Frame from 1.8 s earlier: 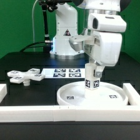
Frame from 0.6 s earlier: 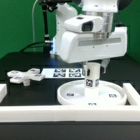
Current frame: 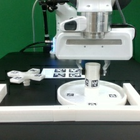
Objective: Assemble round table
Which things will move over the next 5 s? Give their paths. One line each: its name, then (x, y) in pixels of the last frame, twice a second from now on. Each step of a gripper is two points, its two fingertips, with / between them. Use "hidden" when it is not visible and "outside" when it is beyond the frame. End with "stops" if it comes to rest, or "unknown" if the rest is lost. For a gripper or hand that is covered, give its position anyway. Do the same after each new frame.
gripper: (85, 75)/(100, 75) (84, 75)/(98, 76) (87, 74)/(96, 76) (90, 73)/(94, 77) (92, 73)/(91, 78) (92, 72)/(96, 78) (90, 73)/(102, 77) (84, 74)/(105, 75) (83, 75)/(107, 73) (83, 77)/(104, 72) (88, 77)/(101, 71)

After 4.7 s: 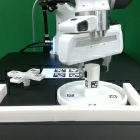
gripper: (85, 77)/(103, 72) (88, 77)/(99, 72) (93, 78)/(92, 72) (97, 79)/(88, 72) (94, 78)/(89, 74) (92, 78)/(91, 73) (90, 78)/(93, 74) (85, 77)/(96, 75) (86, 76)/(100, 75) (86, 75)/(100, 77) (85, 75)/(102, 78)

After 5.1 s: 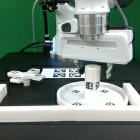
gripper: (84, 75)/(104, 78) (80, 67)/(104, 67) (80, 66)/(103, 65) (66, 63)/(88, 60) (53, 63)/(75, 60) (39, 66)/(60, 64) (22, 67)/(43, 65) (17, 69)/(38, 66) (14, 72)/(34, 70) (15, 74)/(34, 71) (16, 76)/(35, 73)

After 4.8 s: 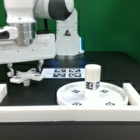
white cross-shaped table base: (26, 77) (26, 77) (26, 76) (26, 76) (51, 64) (71, 54) (80, 50) (88, 49) (92, 51) (92, 54) (91, 55)
gripper: (15, 75)/(35, 72) (15, 77)/(34, 75) (16, 78)/(33, 75) (19, 77)/(32, 75) (42, 67)/(56, 65) (67, 51)/(82, 49) (67, 52)/(82, 50) (80, 49)/(96, 46) (84, 51)/(99, 49) (84, 55)/(98, 52) (84, 57)/(98, 54)

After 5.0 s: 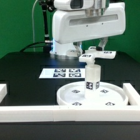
white cross-shaped table base: (91, 55) (93, 57) (93, 61) (92, 62) (92, 62) (92, 62) (92, 62) stops
gripper: (84, 57)/(98, 54) (86, 58)/(100, 55) (86, 63)/(99, 59) (84, 64)/(98, 60) (84, 64)/(98, 60) (83, 63)/(99, 61) (85, 62)/(101, 62) (87, 61)/(99, 64) (87, 60)/(101, 65) (88, 52)/(105, 55) (87, 54)/(111, 55)

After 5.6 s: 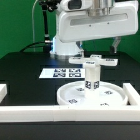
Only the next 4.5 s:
gripper: (87, 56)/(111, 53) (87, 60)/(106, 54) (83, 62)/(102, 57) (81, 61)/(102, 57) (80, 62)/(102, 58) (82, 62)/(104, 58) (80, 61)/(103, 58) (81, 57)/(104, 55) (81, 62)/(105, 60) (84, 64)/(101, 62)

